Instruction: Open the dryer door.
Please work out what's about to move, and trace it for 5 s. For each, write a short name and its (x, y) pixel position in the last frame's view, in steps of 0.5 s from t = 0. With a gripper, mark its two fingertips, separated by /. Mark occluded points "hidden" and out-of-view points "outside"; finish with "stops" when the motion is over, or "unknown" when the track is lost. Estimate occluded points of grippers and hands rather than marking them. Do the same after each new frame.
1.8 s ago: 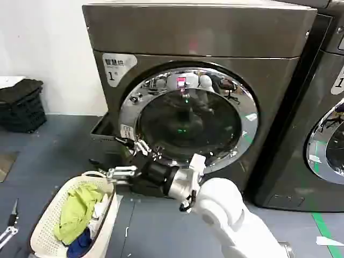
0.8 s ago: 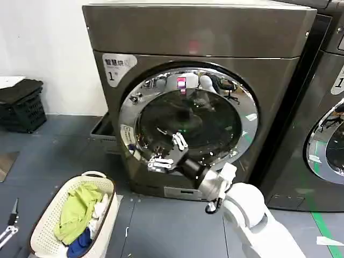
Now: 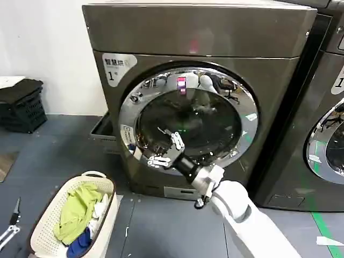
round chrome and glass dryer door: (188, 120) (188, 120) (188, 120) (188, 120) (188, 120) (187, 122) (186, 125) (185, 127) (185, 133) (185, 142) (189, 154)
left gripper: (20, 197)/(0, 184) (20, 197)/(0, 184) (20, 197)/(0, 184) (20, 199)/(0, 185) (19, 200)/(0, 187) (18, 200)/(0, 186) (16, 198)/(0, 185) (15, 196)/(0, 183) (18, 188)/(0, 175) (40, 175)/(12, 163) (74, 165)/(45, 150)
right gripper: (137, 149)/(157, 127) (135, 146)/(155, 127) (131, 140)/(150, 124) (127, 140)/(144, 123) (123, 139)/(139, 123) (121, 144)/(135, 126) (119, 152)/(133, 131) (117, 161)/(130, 137) (123, 175)/(133, 148) (131, 196)/(139, 163) (147, 219)/(153, 176)

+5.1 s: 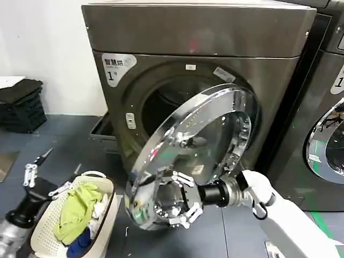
round chrome and glass dryer door: (190, 157) (197, 166) (202, 170) (205, 173) (220, 178) (257, 185) (291, 186) (310, 181) (318, 173) (317, 162) (316, 159)
left gripper: (81, 164)/(53, 148) (113, 158)/(92, 139) (144, 167)/(128, 140) (172, 180)/(163, 148) (203, 188)/(196, 155) (234, 189)/(224, 158) (264, 190)/(253, 159) (292, 190)/(284, 158) (313, 186)/(308, 154) (314, 178)/(311, 148) (311, 173)/(308, 143)
right gripper: (152, 223)/(157, 178) (178, 237)/(176, 192) (211, 235)/(205, 194) (266, 234)/(275, 200) outside outside outside outside outside outside outside

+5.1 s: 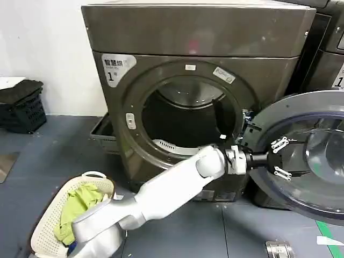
left gripper: (311, 172)/(307, 142) (297, 181)/(293, 149) (284, 190)/(280, 157) (270, 199)/(266, 164) (210, 199)/(203, 169) (159, 195)/(152, 167) (114, 186)/(111, 163) (86, 188)/(91, 168) (76, 197)/(90, 184) (76, 189)/(93, 180) (81, 183)/(102, 177)

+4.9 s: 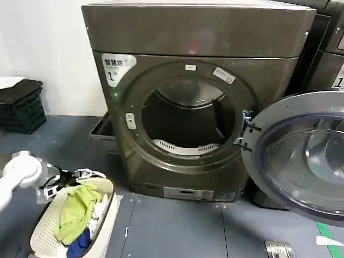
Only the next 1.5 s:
left gripper: (81, 184)/(102, 177) (81, 181)/(102, 177) (71, 182)/(92, 176) (66, 183)/(86, 176)

